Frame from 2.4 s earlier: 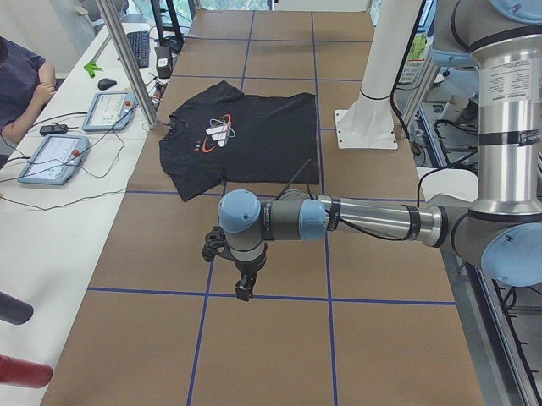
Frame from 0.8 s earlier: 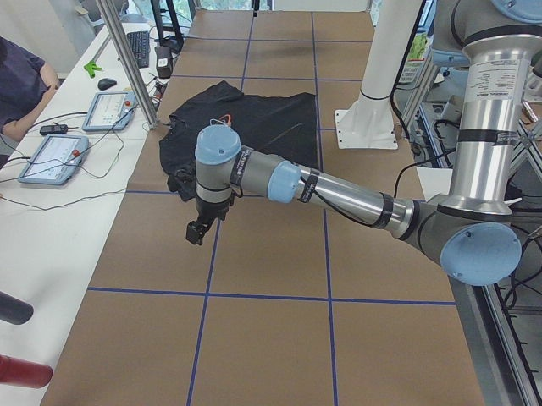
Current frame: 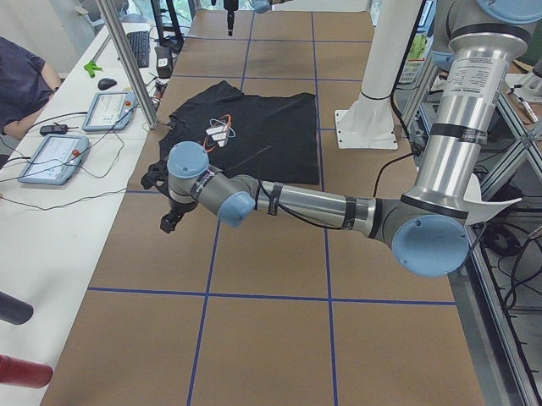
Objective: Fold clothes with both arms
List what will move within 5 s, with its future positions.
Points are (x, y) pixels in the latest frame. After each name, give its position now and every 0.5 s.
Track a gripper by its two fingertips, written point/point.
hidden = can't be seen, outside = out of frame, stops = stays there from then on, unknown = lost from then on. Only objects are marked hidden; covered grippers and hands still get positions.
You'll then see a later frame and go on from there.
robot's left gripper: (171, 229)/(191, 207) (182, 219)/(199, 198) (184, 218)/(201, 197) stops
robot's right gripper: (231, 35)/(231, 27) (220, 58)/(223, 52) (218, 80)/(221, 73) (220, 87)/(223, 80) (222, 86)/(223, 79) (221, 85)/(222, 79) (221, 84)/(222, 80) (221, 84)/(222, 81) (221, 82)/(221, 82) (217, 81)/(217, 81) (210, 85)/(210, 85)

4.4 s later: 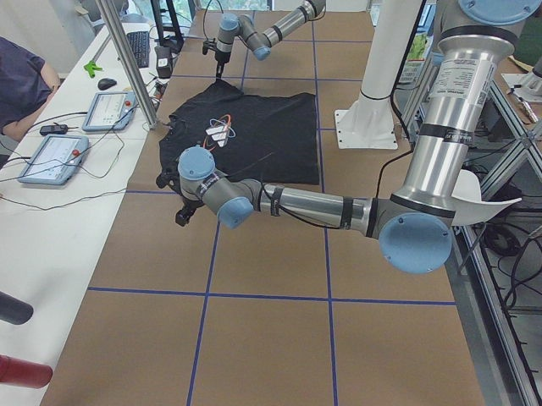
robot's left gripper: (186, 221)/(203, 200) (186, 220)/(203, 199) (186, 220)/(203, 199) (186, 220)/(203, 199) (186, 220)/(203, 199) (186, 205)/(203, 185) (179, 192)/(191, 173) (177, 194)/(184, 175) (177, 202)/(183, 184) (179, 202)/(184, 187) (181, 202)/(184, 192)
robot's right gripper: (218, 81)/(218, 81) (211, 84)/(211, 84) (208, 93)/(208, 93) (213, 102)/(213, 102) (213, 105)/(214, 102) (209, 98)/(212, 87) (214, 80)/(215, 68) (222, 59)/(222, 49) (225, 54)/(224, 44) stops

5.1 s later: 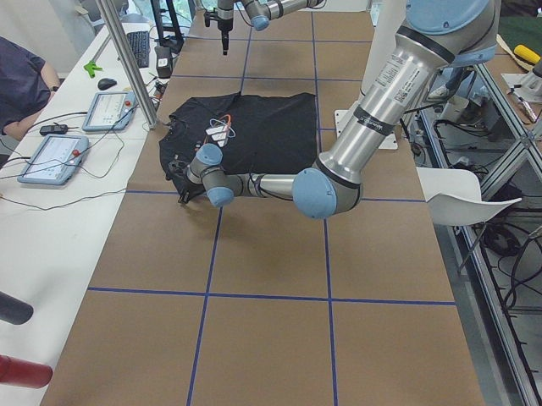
robot's left gripper: (181, 202)/(184, 193) (182, 202)/(184, 195) (182, 203)/(184, 195) (183, 201)/(184, 197) (183, 194)/(183, 193) (181, 174)/(181, 174) (190, 150)/(190, 149) (199, 142)/(199, 141) (197, 142)/(197, 137) (205, 144)/(206, 127) (230, 150)/(232, 131)
robot's right gripper: (225, 54)/(224, 45) (225, 55)/(224, 45) (225, 55)/(224, 45) (225, 56)/(224, 46) (225, 56)/(224, 46) (225, 55)/(224, 46) (225, 56)/(224, 46) (225, 56)/(224, 46) (225, 56)/(225, 46) (226, 57)/(226, 48) (245, 60)/(247, 52)

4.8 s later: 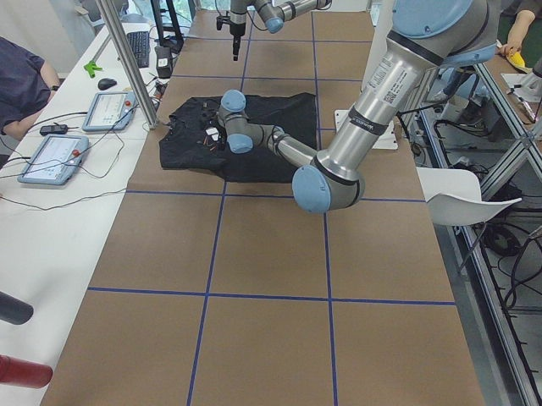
robot's left gripper: (221, 147)/(223, 129) (255, 158)/(257, 138) (290, 166)/(291, 147) (308, 174)/(307, 156) (312, 182)/(311, 164) (313, 183)/(312, 172) (313, 185)/(313, 175) (314, 185)/(313, 177) (315, 184)/(315, 177) (316, 182)/(316, 178) (316, 177)/(316, 177)
robot's right gripper: (236, 60)/(238, 51) (267, 61)/(269, 53) (292, 66)/(293, 57) (302, 69)/(302, 60) stops

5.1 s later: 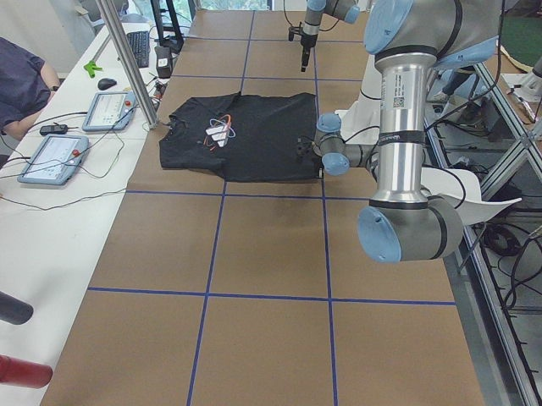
black printed t-shirt: (242, 137) (243, 137) (243, 136) (243, 136) (243, 136) (243, 136) (243, 136) (243, 136) (245, 135) (251, 132) (267, 126)
robot's left gripper: (316, 177)/(316, 176) (316, 175)/(316, 174) (316, 172)/(316, 172) (316, 171)/(316, 171) (316, 171)/(316, 170) (316, 171)/(316, 170) (316, 171)/(316, 170) (316, 170)/(316, 170) (316, 168)/(316, 168) (322, 151)/(322, 150) (336, 135)/(336, 134)
robot's right gripper: (303, 71)/(303, 62) (306, 75)/(306, 66) (307, 87)/(307, 78) (310, 94)/(310, 86) (308, 99)/(308, 92) (308, 98)/(308, 93) (308, 97)/(308, 94) (308, 96)/(308, 94) (309, 93)/(309, 93) (312, 84)/(312, 84) (335, 68)/(335, 68)

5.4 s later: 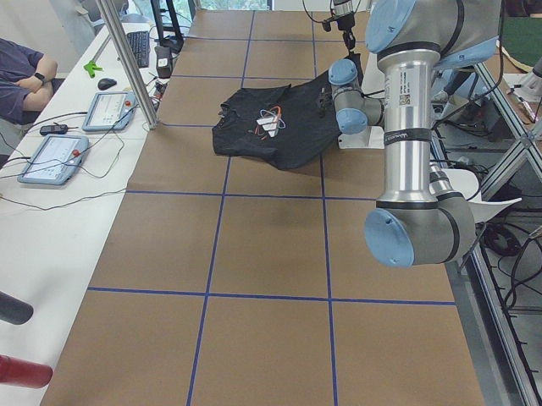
black printed t-shirt: (284, 120) (276, 121) (267, 121) (262, 122) (261, 122) (259, 123) (257, 123) stops
robot's left gripper: (352, 127)/(352, 127) (323, 128)/(323, 127) (277, 121)/(277, 120) (250, 115)/(250, 115) (231, 121)/(231, 120) (219, 133)/(219, 132) (212, 142)/(212, 142) (211, 145)/(211, 145) (210, 148)/(210, 147) (209, 149)/(209, 149) (201, 151)/(203, 143)
robot's right gripper: (351, 57)/(351, 57) (324, 59)/(324, 59) (293, 60)/(293, 59) (276, 60)/(276, 59) (265, 63)/(265, 63) (255, 70)/(255, 70) (250, 72)/(250, 72) (247, 75)/(247, 75) (246, 76)/(247, 75) (246, 76)/(246, 76) (240, 75)/(243, 70)

